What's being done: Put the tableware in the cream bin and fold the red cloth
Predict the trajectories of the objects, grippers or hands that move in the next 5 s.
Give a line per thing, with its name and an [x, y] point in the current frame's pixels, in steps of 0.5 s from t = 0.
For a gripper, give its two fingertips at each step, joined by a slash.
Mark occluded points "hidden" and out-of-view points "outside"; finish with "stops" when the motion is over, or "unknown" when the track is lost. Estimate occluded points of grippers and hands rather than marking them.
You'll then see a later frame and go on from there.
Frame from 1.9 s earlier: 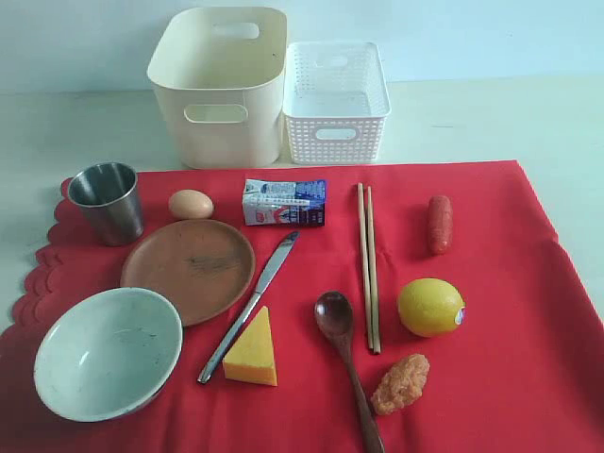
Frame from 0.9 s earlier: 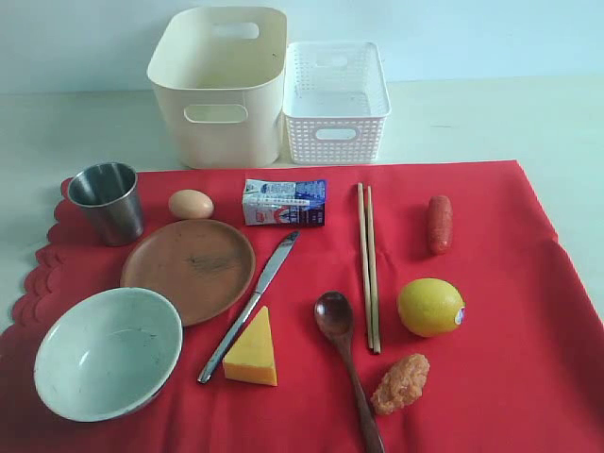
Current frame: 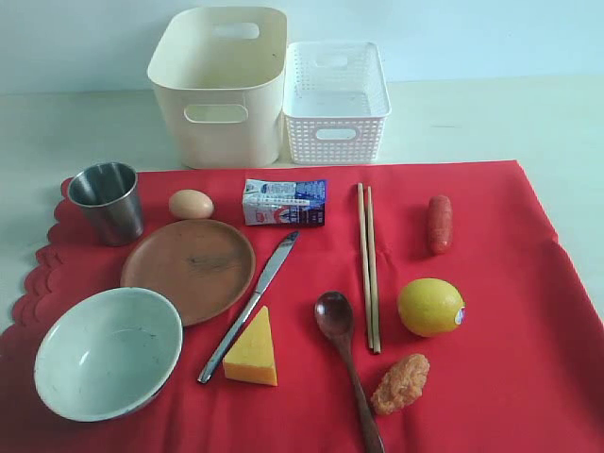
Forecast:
robot's right gripper: outside outside outside outside outside outside [594, 42]/[594, 42] [549, 77]/[549, 77] [461, 153]/[483, 150] [434, 185]/[466, 181] [426, 212]/[458, 208]

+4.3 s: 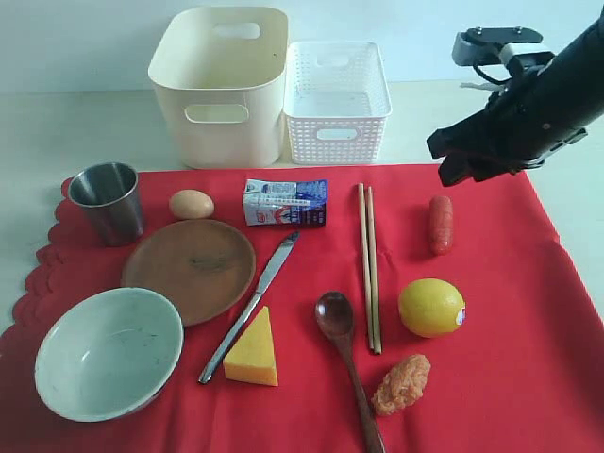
red sausage: [440, 225] [440, 225] [440, 225] [441, 225] [443, 225] [443, 222] [435, 192] [405, 106] [379, 66] [354, 90] [333, 114]
robot's right gripper: [439, 181]/[471, 177] [426, 213]/[458, 208] [430, 209]/[462, 205] [427, 226]/[458, 222] [426, 224]/[457, 220] [430, 227]/[454, 223] [427, 193]/[451, 189] [388, 96]/[411, 94] [365, 53]/[387, 50] [323, 86]/[341, 78] [325, 112]/[342, 103]

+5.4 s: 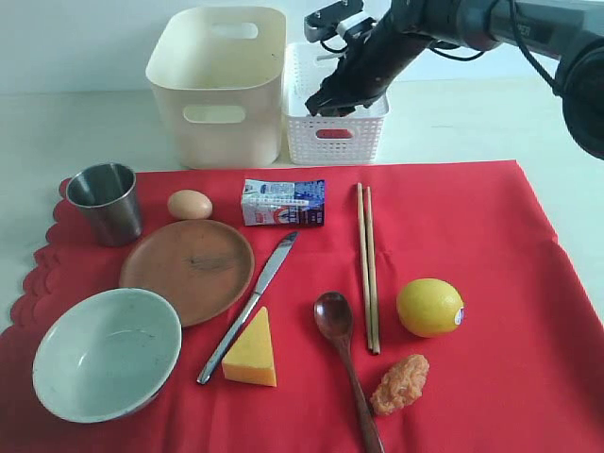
blue and white milk carton: [284, 203] [284, 203] [284, 203] [284, 203] [284, 203] [284, 203] [284, 203] [288, 202] [290, 191] [298, 111] [331, 39]
robot's right gripper: [323, 117]/[345, 105] [338, 81]/[363, 68] [298, 83]/[321, 74] [258, 109]/[278, 95] [266, 151]/[289, 129] [277, 181]/[300, 153] [268, 212]/[284, 174] [275, 223]/[290, 185] [287, 222]/[305, 193] [276, 155]/[298, 123] [340, 29]/[372, 10]

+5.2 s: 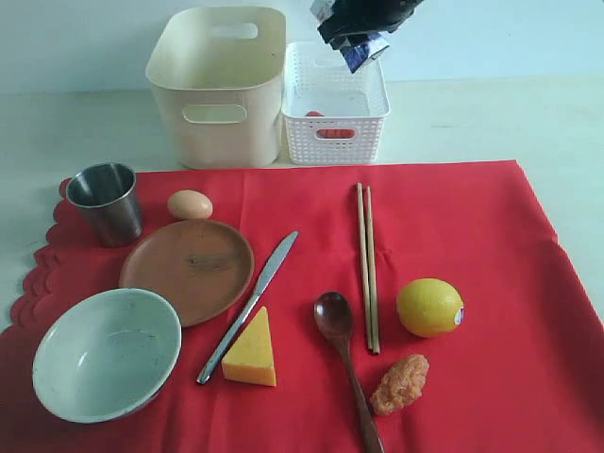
blue and white milk carton: [348, 32] [342, 55] [340, 88] [339, 102] stops
robot's right gripper: [331, 43]/[363, 26] [327, 70]/[357, 56] [322, 92]/[350, 75] [319, 92]/[355, 69] [324, 43]/[365, 20] [301, 29]/[342, 13] [306, 54]/[347, 40] [376, 112]/[422, 91] [424, 169]/[474, 140] [431, 219]/[477, 186] [427, 275]/[446, 228]

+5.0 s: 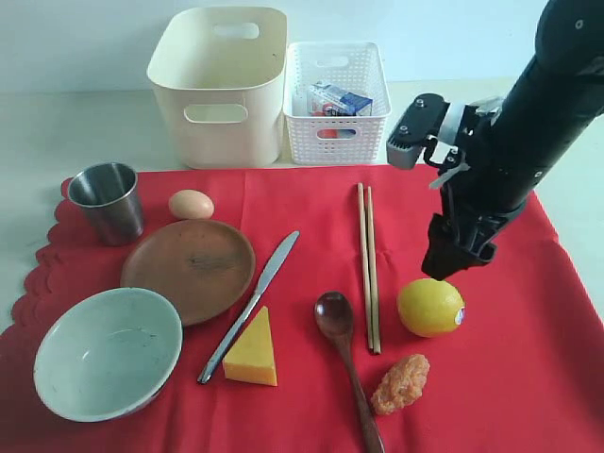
yellow lemon: [430, 308] [430, 308] [432, 305] [433, 274] [406, 170] [369, 102] [343, 89] [335, 99] [336, 113] [337, 131] [336, 131]
robot's right gripper: [427, 275]/[446, 228] [424, 320]/[432, 273] [419, 336]/[428, 296] [423, 308]/[430, 267] [389, 198]/[415, 161] [350, 110]/[384, 82] [323, 102]/[354, 78] [315, 113]/[345, 91] [313, 113]/[347, 87] [311, 68]/[352, 43] [212, 63]/[257, 40]

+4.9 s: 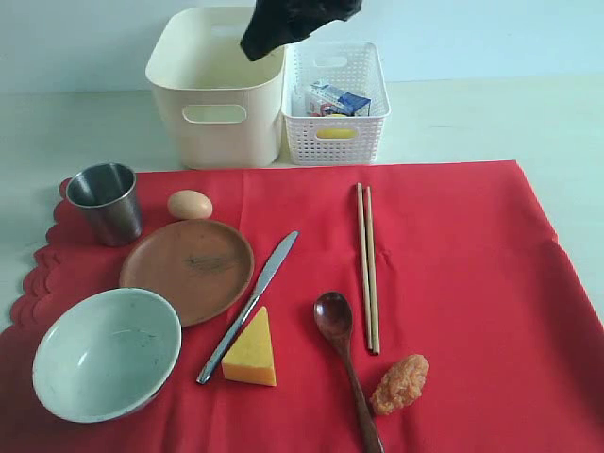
brown egg: [191, 205] [191, 205] [191, 205] [191, 205] [191, 205] [192, 207] [188, 186] [187, 105] [247, 95] [306, 86] [353, 78]
robot's right gripper: [241, 53]/[285, 34] [156, 138]/[197, 100] [164, 175]/[207, 144] [155, 207]/[197, 174] [161, 209]/[198, 182] [170, 219]/[199, 198] [165, 203]/[193, 182] [149, 83]/[182, 56] outside [352, 47]/[385, 36] [324, 85]/[354, 78]

